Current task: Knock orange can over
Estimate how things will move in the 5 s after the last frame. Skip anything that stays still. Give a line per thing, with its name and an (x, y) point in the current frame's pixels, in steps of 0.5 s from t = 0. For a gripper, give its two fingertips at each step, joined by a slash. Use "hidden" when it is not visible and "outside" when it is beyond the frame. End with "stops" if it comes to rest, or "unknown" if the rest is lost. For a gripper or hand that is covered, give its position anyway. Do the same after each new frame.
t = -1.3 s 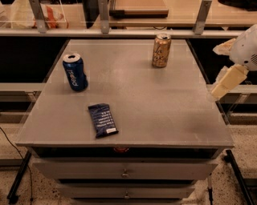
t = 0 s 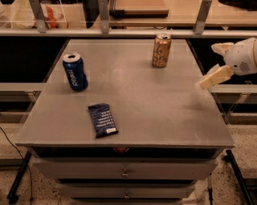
robot gripper: (198, 86)/(212, 47) (191, 80)/(209, 46) (184, 75)/(206, 45) (178, 69)/(202, 43) (172, 66)/(195, 41) (167, 64)/(188, 40) (163, 63)/(183, 40) (159, 62)/(178, 39) (156, 59)/(170, 40) (157, 55)/(164, 44) (158, 54)/(163, 45)

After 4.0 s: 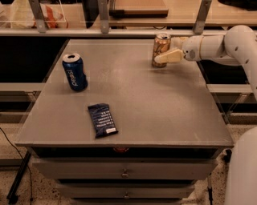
orange can: (161, 50) (161, 48) (163, 47) (165, 45) (169, 41) (167, 42) (165, 43) (162, 47) (160, 56) (158, 63) (157, 67)
robot gripper: (156, 59)/(170, 40) (157, 55)/(164, 44) (158, 54)/(163, 45) (161, 52)/(165, 43) (165, 50)/(168, 39) (166, 52)/(166, 40) (167, 54)/(163, 41) (168, 57)/(160, 44) (168, 63)/(156, 51) (166, 69)/(153, 57) (165, 72)/(152, 60)

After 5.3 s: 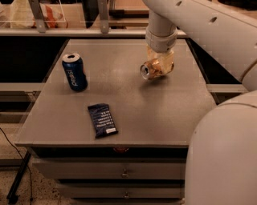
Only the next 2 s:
robot gripper: (165, 73)/(151, 61) (163, 73)/(149, 61) (169, 78)/(142, 51) (176, 79)/(141, 48) (177, 78)/(143, 47)

